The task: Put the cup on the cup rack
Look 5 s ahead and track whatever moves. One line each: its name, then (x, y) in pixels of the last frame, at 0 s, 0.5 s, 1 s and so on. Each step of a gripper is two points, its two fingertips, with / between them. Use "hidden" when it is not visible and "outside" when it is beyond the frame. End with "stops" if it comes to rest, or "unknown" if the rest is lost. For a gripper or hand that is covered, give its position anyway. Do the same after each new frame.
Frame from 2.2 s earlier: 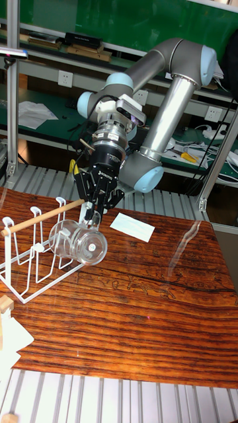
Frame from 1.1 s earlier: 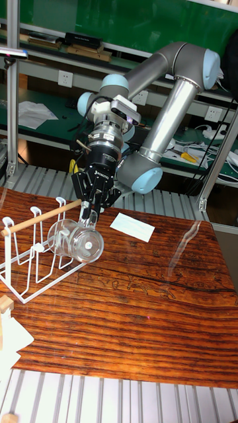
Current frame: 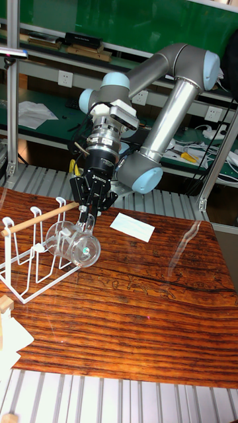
clear glass mug: (74, 243) (72, 242) (71, 242) (70, 241) (69, 239) (68, 237) (68, 237) (68, 238) (67, 237) (67, 236) (70, 234)
white wire cup rack with wooden handle: (42, 250) (42, 250) (42, 250) (42, 249) (41, 246) (41, 244) (41, 244) (41, 245) (41, 244) (41, 243) (43, 240)
black two-finger gripper: (83, 222)/(92, 223) (81, 222)/(90, 224) (79, 222)/(88, 224) (78, 221)/(87, 223) (77, 219)/(86, 221) (76, 217)/(85, 219) (76, 218)/(85, 220) (76, 219)/(85, 221) (75, 219)/(85, 221) (75, 219)/(86, 220) (74, 219)/(90, 221)

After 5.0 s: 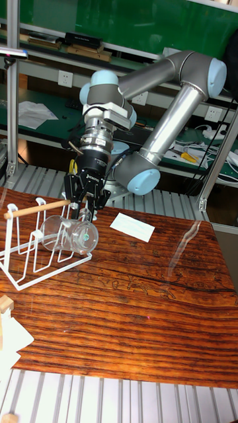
clear glass mug: (70, 234) (77, 236) (83, 238) (90, 239) (92, 236) (95, 232) (99, 228) (103, 224) (107, 222) (110, 223) (113, 224)
white wire cup rack with wooden handle: (43, 240) (47, 244) (52, 248) (56, 251) stops
black two-finger gripper: (74, 219)/(90, 221) (80, 221)/(93, 221) (85, 222)/(96, 221) (90, 224)/(99, 221) (94, 220)/(102, 218) (99, 217)/(105, 216) (103, 213)/(109, 212) (107, 209)/(114, 209) (111, 207)/(117, 208) (113, 207)/(119, 208) (116, 208)/(121, 208)

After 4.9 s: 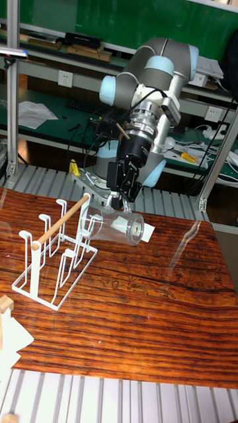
clear glass mug: (113, 224) (113, 225) (113, 231) (113, 238) (112, 241) (109, 241) (106, 241) (102, 239) (102, 240) (101, 241) (98, 244)
black two-finger gripper: (115, 208)/(120, 208) (116, 209)/(122, 209) (117, 216)/(122, 216) (118, 223)/(123, 223) (117, 226)/(121, 226) (114, 227)/(118, 226) (111, 227)/(115, 226) (107, 226)/(111, 226) (108, 227)/(112, 226) (106, 228)/(111, 227) (103, 230)/(107, 230)

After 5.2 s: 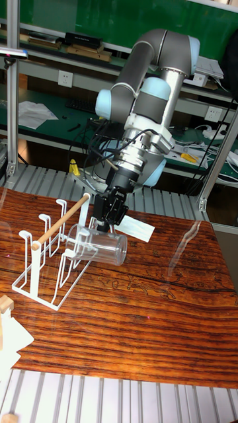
clear glass mug: (97, 245) (98, 245) (100, 246) (102, 246) (103, 245) (105, 244) (108, 243) (117, 241) (126, 239) (127, 235) (128, 232)
black two-finger gripper: (102, 231)/(106, 230) (104, 232)/(109, 232) (108, 234)/(112, 233) (111, 236)/(116, 234) (113, 234)/(118, 233) (115, 233)/(119, 232) (118, 232)/(122, 230) (127, 229)/(132, 228) (136, 227)/(141, 226) (136, 223)/(141, 222) (136, 219)/(142, 218)

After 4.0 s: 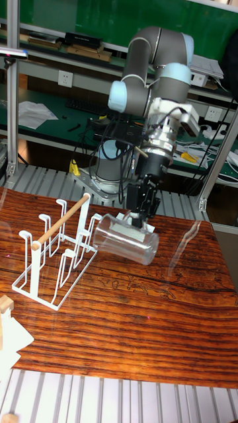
clear glass mug: (126, 239) (127, 235) (128, 232) (129, 228) (137, 222) (139, 226) (138, 234) (137, 246) (138, 260) (138, 269) (137, 271)
black two-finger gripper: (136, 227)/(141, 226) (136, 223)/(141, 222) (136, 219)/(142, 218) (136, 214)/(142, 214) (139, 217)/(145, 215) (141, 221)/(146, 219) (144, 228)/(149, 227) (146, 240)/(150, 238) (146, 254)/(150, 251) (145, 263)/(149, 261) (144, 266)/(148, 263)

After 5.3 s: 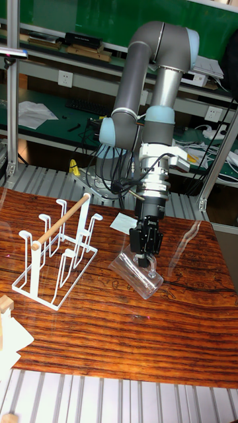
clear glass mug: (136, 272) (140, 272) (143, 271) (143, 269) (142, 265) (139, 257) (137, 248) (134, 244) (130, 242) (125, 241) (124, 245)
black two-finger gripper: (143, 267)/(147, 264) (145, 266)/(150, 263) (147, 264)/(152, 262) (147, 263)/(151, 260) (145, 260)/(150, 257) (145, 252)/(149, 250) (144, 244)/(148, 242) (141, 240)/(145, 238) (137, 238)/(140, 236) (132, 237)/(135, 235) (131, 241)/(134, 239)

